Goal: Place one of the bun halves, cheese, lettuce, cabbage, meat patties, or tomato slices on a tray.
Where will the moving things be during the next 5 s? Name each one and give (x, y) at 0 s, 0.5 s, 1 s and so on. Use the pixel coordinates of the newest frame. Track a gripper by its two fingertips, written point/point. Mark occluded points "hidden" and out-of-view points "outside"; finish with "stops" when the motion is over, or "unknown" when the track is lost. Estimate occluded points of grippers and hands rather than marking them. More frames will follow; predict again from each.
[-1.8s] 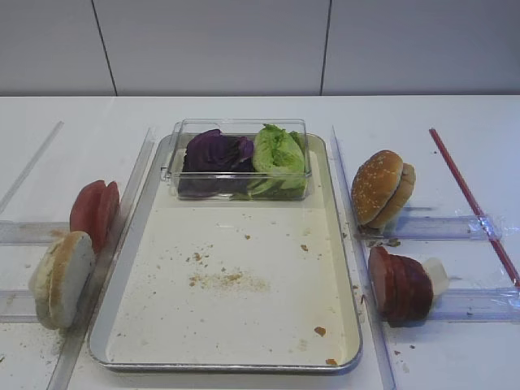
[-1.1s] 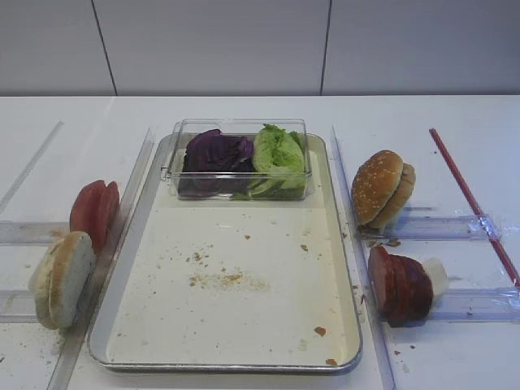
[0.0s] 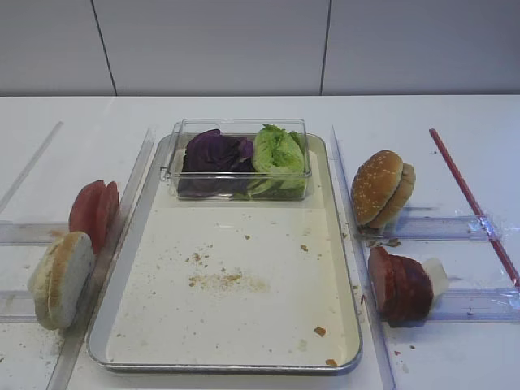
pale plain bun half: (71, 279) (71, 279) (71, 279) (71, 279) (71, 279) (71, 279) (71, 279) (71, 279) (71, 278) (71, 276) (75, 258)
robot's left gripper: outside outside outside (13, 249)/(51, 255) (39, 245)/(76, 244) (57, 246)/(90, 245) (61, 251)/(88, 250) (60, 254)/(86, 255) (61, 253)/(73, 253) (61, 253)/(73, 253) (62, 227)/(74, 228)

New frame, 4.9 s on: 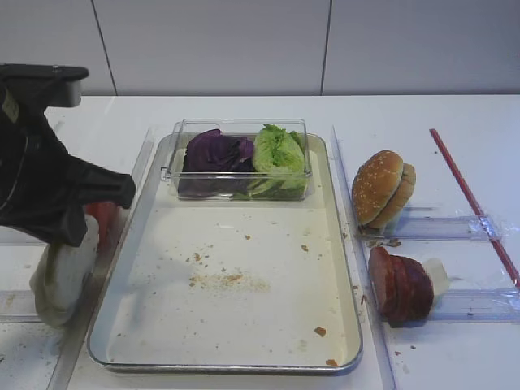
pale plain bun half: (72, 262) (88, 241) (138, 213) (195, 186) (220, 225) (227, 241) (228, 245) (235, 261) (240, 262) (238, 266) (237, 267)
robot's left gripper: (61, 236)/(73, 236) (61, 212)/(73, 212) (135, 186)/(145, 184) (170, 163)/(178, 158) (198, 206)/(205, 201) (206, 223)/(212, 218) (207, 230)/(214, 225) (209, 243)/(216, 238) (214, 247)/(221, 242) (206, 253)/(230, 235) (195, 241)/(219, 224)

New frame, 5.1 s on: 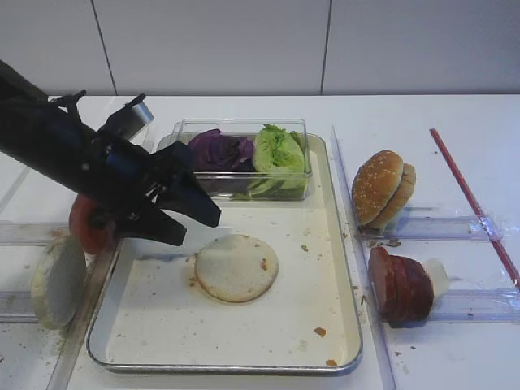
robot's left gripper: (188, 238)/(213, 223) (155, 190)/(183, 181) (73, 173)/(107, 175) outside/(39, 166) outside outside outside outside outside outside outside

